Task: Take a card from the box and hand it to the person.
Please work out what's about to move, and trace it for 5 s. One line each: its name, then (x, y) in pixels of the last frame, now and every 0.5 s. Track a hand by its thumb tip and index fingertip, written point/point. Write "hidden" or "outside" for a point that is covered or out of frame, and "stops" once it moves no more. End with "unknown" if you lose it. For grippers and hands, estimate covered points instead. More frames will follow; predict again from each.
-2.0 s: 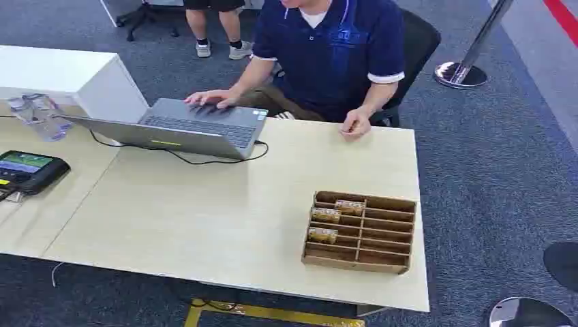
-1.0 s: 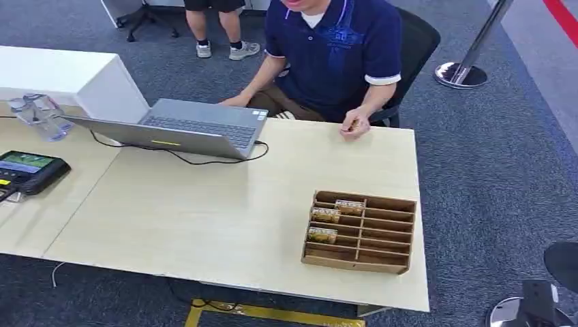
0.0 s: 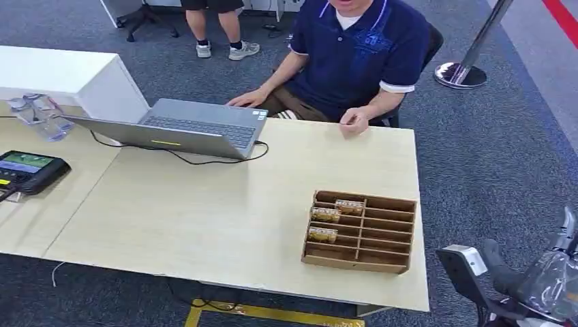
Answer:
five-fingered robot hand: (489, 241)/(567, 209) (402, 247)/(444, 200) (349, 257)/(374, 208) (336, 248)/(353, 202) (356, 235)/(357, 220) (364, 237)/(361, 220) (372, 213)/(364, 192) (373, 194)/(362, 173) (374, 197)/(364, 179) (376, 206)/(368, 187) (365, 218)/(359, 202)
human hand on the right: (341, 123)/(342, 128) (340, 123)/(341, 128) (340, 123)/(341, 128) (287, 79)/(280, 83) (278, 104)/(270, 107) stops

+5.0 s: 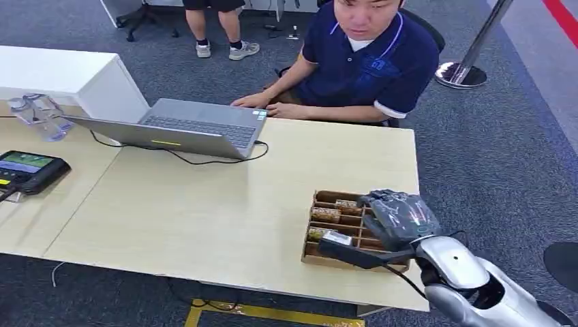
five-fingered robot hand: (365, 218)/(359, 202) (356, 211)/(351, 198) (347, 204)/(344, 193) (341, 199)/(340, 190) (343, 201)/(342, 192) (340, 204)/(339, 194) (341, 205)/(341, 196) (342, 205)/(341, 193) (342, 206)/(340, 189) (343, 208)/(341, 192) (343, 209)/(341, 197)

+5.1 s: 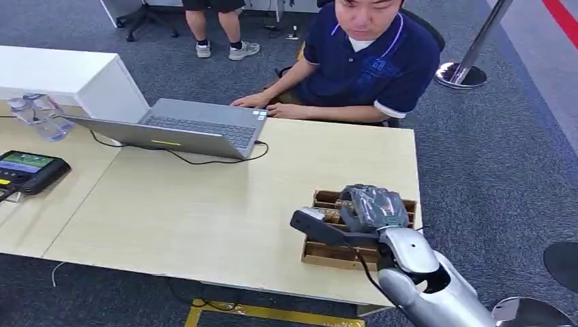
human hand on the left: (255, 108)/(237, 107) (254, 108)/(236, 107) (255, 108)/(237, 107) (255, 108)/(237, 107) (255, 108)/(237, 107) (255, 108)/(237, 107) (255, 108)/(237, 107) (256, 108)/(238, 107) (256, 108)/(238, 107) (316, 73)/(323, 79) (291, 130)/(278, 147)

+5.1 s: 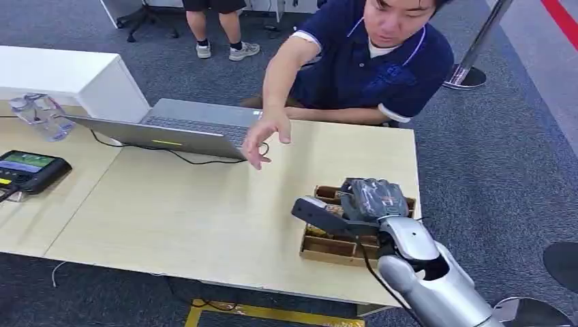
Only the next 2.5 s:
yellow hotel card: (350, 201) (373, 169) (343, 165) (314, 166) (297, 130) (283, 81)
five-fingered robot hand: (345, 198)/(344, 189) (370, 167)/(368, 157) (351, 161)/(347, 151) (325, 162)/(322, 154) (310, 170)/(315, 147) (301, 179)/(318, 134)
human hand on the left: (286, 142)/(269, 161) (321, 147)/(299, 168) (325, 152)/(304, 172) (305, 158)/(300, 171) (288, 124)/(288, 133) (280, 75)/(275, 84)

